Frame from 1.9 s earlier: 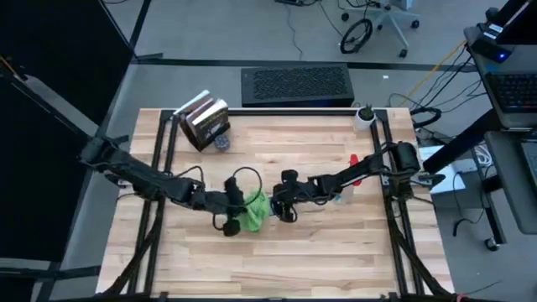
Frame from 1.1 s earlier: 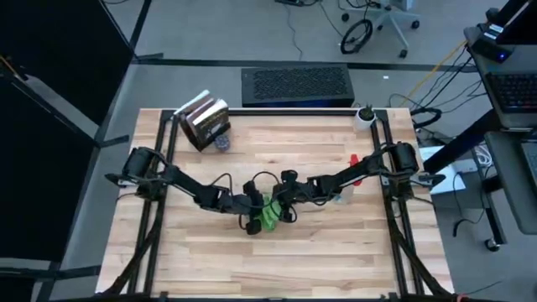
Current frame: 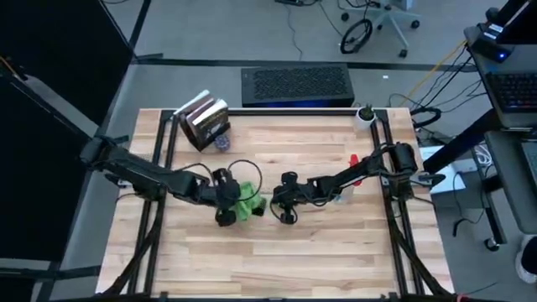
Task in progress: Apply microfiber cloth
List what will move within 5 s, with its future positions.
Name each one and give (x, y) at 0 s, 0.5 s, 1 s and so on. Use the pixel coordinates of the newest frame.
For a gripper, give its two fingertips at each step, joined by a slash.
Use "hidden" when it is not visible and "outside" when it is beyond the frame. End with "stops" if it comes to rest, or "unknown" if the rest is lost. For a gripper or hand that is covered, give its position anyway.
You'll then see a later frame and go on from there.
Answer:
green microfiber cloth: (245, 201) (227, 201) (232, 202) (241, 201) (251, 202) (261, 202) (271, 202) (268, 206) (266, 208) (268, 210) (272, 213)
black smartphone: (248, 205) (248, 204) (254, 206) (254, 210) (254, 210) (254, 210) (253, 211) (253, 211) (255, 211) (257, 211) (259, 211)
left gripper: (241, 204)/(241, 200) (227, 205)/(227, 200) (233, 205)/(233, 200) (242, 202)/(242, 198) (244, 204)/(245, 197) (247, 206)/(248, 195) (249, 207)/(251, 194) (250, 216)/(253, 201) stops

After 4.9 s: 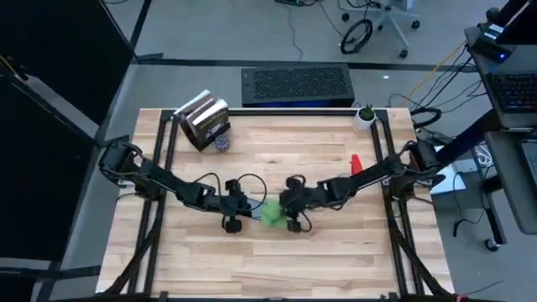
green microfiber cloth: (275, 213) (260, 213) (279, 215) (282, 216) (284, 218) (268, 213) (268, 207) (275, 209) (273, 213) (280, 211) (282, 211)
black smartphone: (259, 211) (259, 211) (263, 211) (264, 212) (265, 212) (265, 212) (265, 212) (265, 212) (267, 212) (275, 211) (279, 211)
right gripper: (276, 211)/(276, 207) (262, 213)/(262, 209) (278, 213)/(278, 209) (280, 215)/(280, 211) (282, 217)/(282, 213) (269, 213)/(269, 209) (270, 209)/(270, 205) (276, 210)/(277, 206) (274, 214)/(275, 210) (279, 213)/(280, 209) (281, 213)/(282, 209)

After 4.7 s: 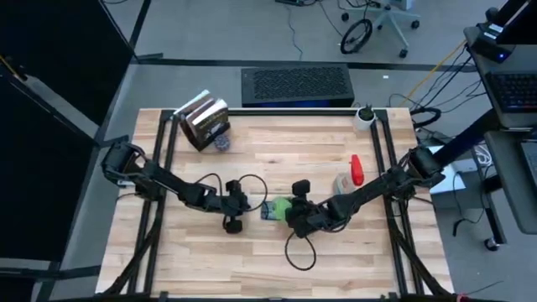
green microfiber cloth: (284, 209) (281, 212) (277, 214) (275, 216) (284, 213) (288, 210) (291, 207) (292, 211) (310, 210) (302, 214) (302, 215)
black smartphone: (279, 211) (279, 211) (279, 211) (281, 211) (292, 211) stops
left gripper: (250, 210)/(251, 206) (258, 209)/(258, 205) (265, 208)/(266, 204) (271, 207)/(272, 203) (270, 207)/(270, 204) (275, 209)/(275, 205) (281, 212)/(282, 207) stops
right gripper: (283, 211)/(284, 207) (279, 214)/(281, 210) (276, 217)/(278, 213) (275, 218)/(277, 214) (284, 215)/(285, 211) (288, 213)/(289, 209) (291, 211)/(292, 206) (291, 213)/(293, 209) (306, 213)/(308, 209) (300, 216)/(302, 212) (298, 216)/(300, 212)

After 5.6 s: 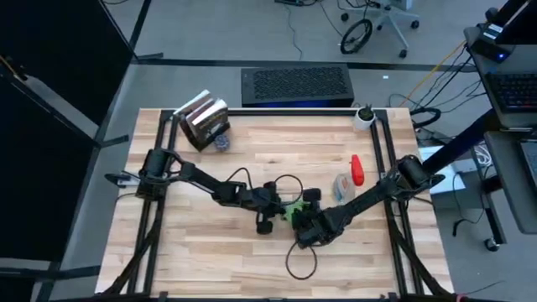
green microfiber cloth: (296, 212) (303, 208) (309, 204) (318, 212) (300, 215) (307, 216) (313, 217) (318, 220) (320, 220) (311, 213) (311, 211)
left gripper: (284, 213)/(285, 207) (284, 213)/(285, 207) (284, 213)/(285, 207) (284, 213)/(285, 207) (284, 213)/(285, 207) (284, 213)/(285, 207) (285, 212)/(286, 207) (285, 211)/(286, 207) (285, 211)/(286, 207) (281, 212)/(283, 208) (280, 203)/(281, 200)
right gripper: (293, 215)/(294, 211) (298, 211)/(299, 207) (303, 208)/(304, 204) (310, 215)/(313, 212) (296, 218)/(298, 214) (303, 218)/(304, 214) (309, 220)/(311, 216) (313, 222)/(315, 219) (315, 223)/(317, 219) (306, 216)/(308, 213) (305, 214)/(308, 211)

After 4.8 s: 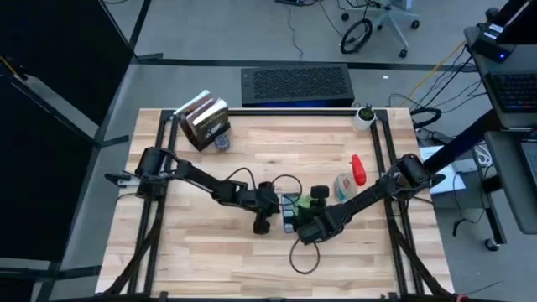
green microfiber cloth: (305, 208) (313, 216) (314, 223) (308, 223) (300, 221) (292, 219) (292, 221) (291, 218) (292, 221) (305, 234) (330, 236)
left gripper: (279, 212)/(280, 209) (277, 202)/(277, 199) (271, 201)/(272, 198) (276, 203)/(278, 199) (284, 204)/(285, 201) (291, 206)/(293, 203) stops
right gripper: (300, 211)/(302, 208) (309, 216)/(311, 213) (313, 220)/(315, 216) (307, 220)/(308, 216) (298, 219)/(300, 215) (290, 218)/(292, 215) (291, 220)/(293, 215) (289, 217)/(291, 214) (289, 219)/(292, 215) (302, 228)/(304, 224) (328, 232)/(331, 227)

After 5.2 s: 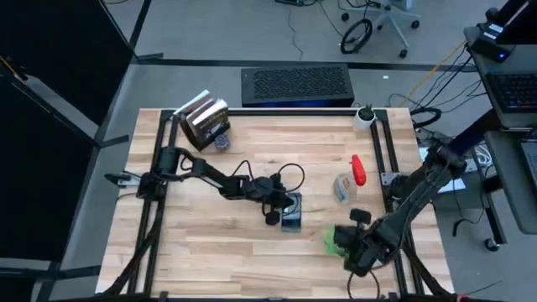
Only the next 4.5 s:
green microfiber cloth: (336, 241) (347, 253) stops
left gripper: (293, 204)/(294, 200) (292, 205)/(294, 195) (273, 206)/(274, 196) (253, 207)/(253, 197) (244, 194)/(244, 189) (239, 187)/(239, 185) stops
right gripper: (334, 237)/(336, 232) (338, 246)/(341, 239) (322, 244)/(325, 232) (305, 242)/(309, 225) (322, 208)/(323, 200) (338, 192)/(338, 190) (350, 196)/(350, 193) (354, 194)/(354, 191) (346, 196)/(346, 194) (341, 190)/(341, 188)

